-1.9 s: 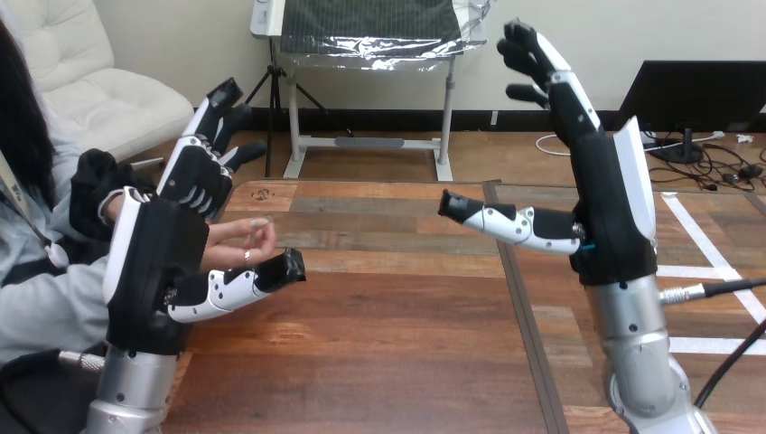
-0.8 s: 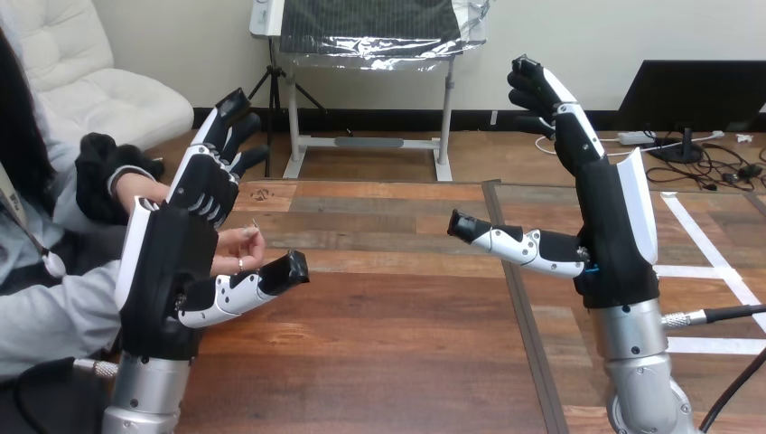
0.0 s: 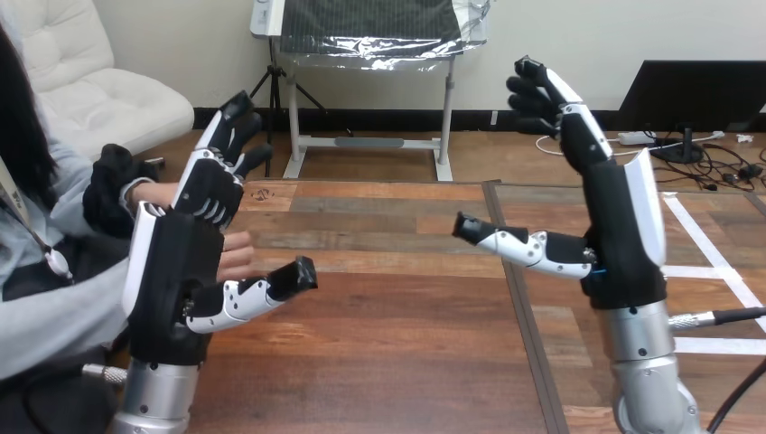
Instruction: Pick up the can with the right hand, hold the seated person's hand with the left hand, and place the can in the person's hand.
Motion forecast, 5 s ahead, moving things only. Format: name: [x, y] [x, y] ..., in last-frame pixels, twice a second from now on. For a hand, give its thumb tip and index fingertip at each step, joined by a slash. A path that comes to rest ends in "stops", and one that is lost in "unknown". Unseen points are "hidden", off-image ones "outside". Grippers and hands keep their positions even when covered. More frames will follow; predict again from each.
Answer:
left robot hand: [310, 272]/[244, 97] [308, 272]/[241, 91] [306, 266]/[240, 78] [301, 262]/[235, 74] [297, 260]/[230, 74] [299, 264]/[231, 77] [299, 265]/[230, 77] [301, 267]/[232, 79] [298, 269]/[228, 81] [294, 273]/[225, 84] [288, 275]/[220, 87]
right robot hand: [458, 225]/[522, 64] [486, 215]/[559, 48] [518, 192]/[601, 30] [542, 178]/[631, 23] [555, 182]/[646, 36] [567, 187]/[653, 59] [583, 182]/[669, 70] [582, 183]/[665, 85] [582, 195]/[659, 110] [584, 207]/[656, 137] [582, 210]/[654, 145]
human hand on the right: [218, 228]/[251, 236] [220, 224]/[250, 221] [201, 226]/[232, 220] [191, 245]/[222, 248] [191, 273]/[221, 288] [266, 275]/[294, 285] [312, 276]/[339, 283] [301, 276]/[350, 283] [295, 282]/[356, 292] [293, 287]/[360, 299] [291, 285]/[352, 292]
human hand on the left: [201, 206]/[218, 225] [195, 213]/[213, 231] [181, 216]/[200, 236] [167, 223]/[182, 247] [150, 246]/[162, 271] [142, 291]/[146, 319] outside outside outside outside outside

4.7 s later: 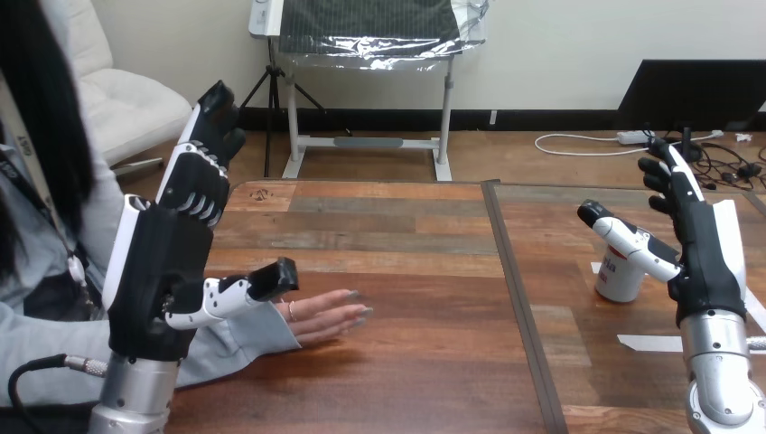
left robot hand: [291, 275]/[223, 86] [287, 275]/[219, 88] [283, 276]/[215, 89] [279, 277]/[211, 90] [280, 280]/[214, 91] [282, 284]/[217, 93] [282, 287]/[217, 94] [279, 287]/[214, 94] [274, 289]/[208, 94] [274, 292]/[209, 97] [273, 295]/[211, 100]
right robot hand: [583, 210]/[655, 144] [581, 210]/[653, 145] [579, 210]/[652, 146] [577, 210]/[651, 147] [576, 212]/[650, 151] [574, 217]/[648, 155] [571, 221]/[649, 158] [574, 220]/[656, 159] [578, 219]/[664, 156] [575, 221]/[664, 157] [572, 223]/[663, 158]
human hand on the right: [293, 287]/[360, 295] [289, 285]/[346, 291] [285, 283]/[332, 286] [281, 281]/[318, 282] [283, 281]/[320, 281] stops

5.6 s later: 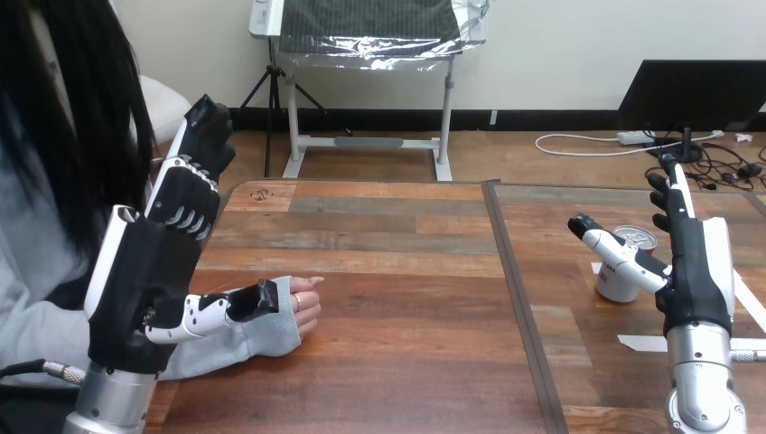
left robot hand: [272, 296]/[208, 101] [272, 297]/[208, 101] [273, 297]/[207, 102] [273, 298]/[208, 102] [274, 299]/[208, 103] [274, 300]/[209, 103] [275, 301]/[210, 104] [275, 303]/[211, 105] [276, 304]/[210, 105] [276, 306]/[208, 107] [279, 310]/[212, 110]
right robot hand: [573, 223]/[666, 158] [574, 222]/[666, 158] [575, 222]/[667, 158] [576, 222]/[668, 158] [576, 222]/[669, 158] [576, 222]/[670, 158] [577, 222]/[670, 160] [580, 226]/[671, 166] [584, 229]/[682, 170] [589, 228]/[692, 169] [594, 232]/[697, 176]

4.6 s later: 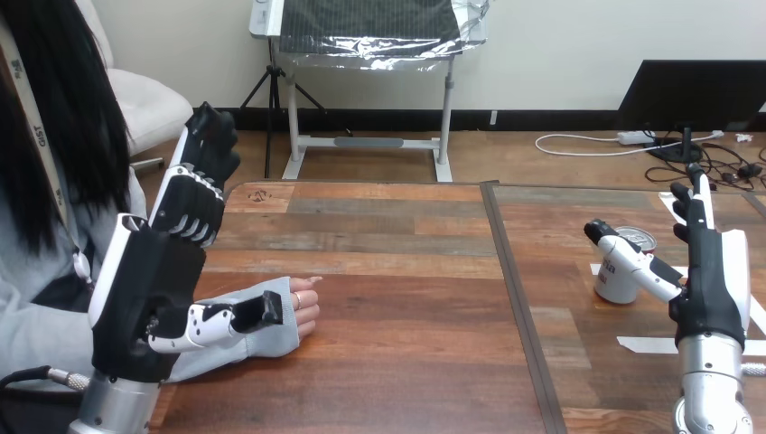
left robot hand: [276, 307]/[207, 108] [280, 311]/[213, 110] [280, 310]/[213, 110] [280, 310]/[212, 109] [280, 309]/[212, 109] [276, 312]/[207, 111] [272, 314]/[201, 113] [268, 315]/[197, 114] [268, 318]/[203, 114] [268, 321]/[209, 115] [265, 324]/[212, 117]
right robot hand: [590, 228]/[694, 169] [595, 233]/[698, 177] [597, 242]/[697, 190] [599, 251]/[695, 202] [601, 260]/[694, 215] [600, 263]/[691, 226] [599, 266]/[687, 235] [594, 263]/[683, 236] [592, 256]/[678, 229] [590, 248]/[674, 221] [589, 245]/[671, 219]

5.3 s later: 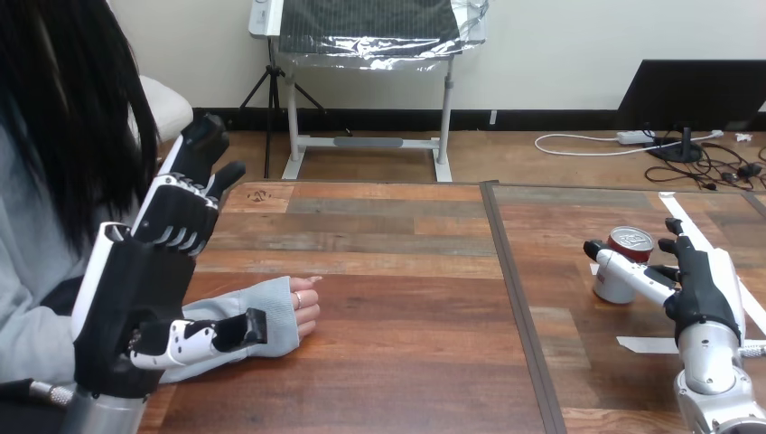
left robot hand: [260, 326]/[212, 120] [257, 328]/[206, 121] [254, 325]/[199, 124] [250, 321]/[191, 127] [249, 323]/[193, 127] [249, 325]/[195, 127] [248, 326]/[197, 127] [249, 323]/[195, 126] [250, 322]/[193, 124] [249, 325]/[193, 126] [247, 329]/[194, 131]
right robot hand: [589, 247]/[671, 223] [586, 243]/[669, 218] [586, 243]/[668, 217] [585, 242]/[667, 216] [584, 241]/[666, 215] [582, 239]/[665, 213] [580, 237]/[664, 212] [579, 234]/[661, 210] [578, 231]/[658, 207] [574, 225]/[655, 202] [568, 222]/[650, 197]
human hand on the right: [287, 281]/[322, 278] [287, 281]/[322, 278] [287, 281]/[322, 278] [287, 281]/[322, 278] [287, 281]/[322, 278] [287, 281]/[322, 277] [287, 281]/[322, 277] [287, 281]/[322, 277] [287, 281]/[322, 277] [272, 234]/[300, 230] [249, 165]/[268, 161]

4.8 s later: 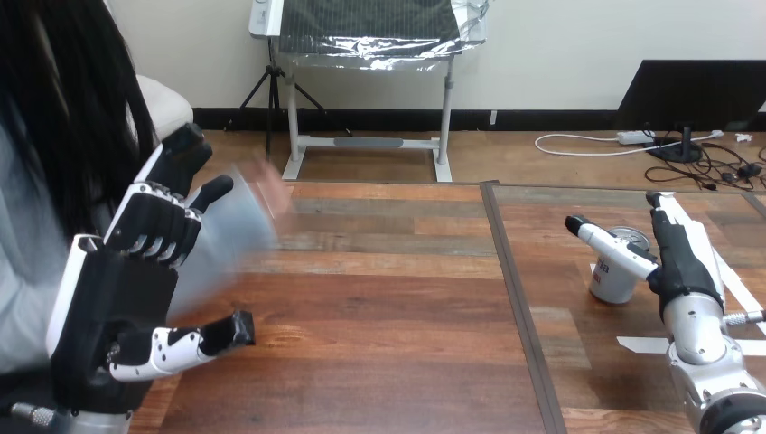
red and white can: [619, 265] [619, 265] [616, 267] [607, 274] [601, 279] stops
left robot hand: [248, 327]/[194, 129] [245, 331]/[194, 133] [241, 338]/[192, 141] [238, 340]/[191, 147] [234, 340]/[191, 146] [233, 341]/[191, 146] [233, 342]/[191, 146] [234, 343]/[193, 146] stops
right robot hand: [571, 222]/[652, 197] [563, 224]/[645, 198] [564, 228]/[650, 199] [571, 235]/[655, 201] [574, 241]/[649, 205] [572, 241]/[634, 210] [568, 238]/[622, 210] [564, 232]/[626, 206] [559, 225]/[633, 202] stops
human hand on the right: [249, 165]/[268, 161] outside outside outside outside outside outside outside [287, 271]/[315, 266] [288, 275]/[317, 270] [288, 279]/[318, 274]

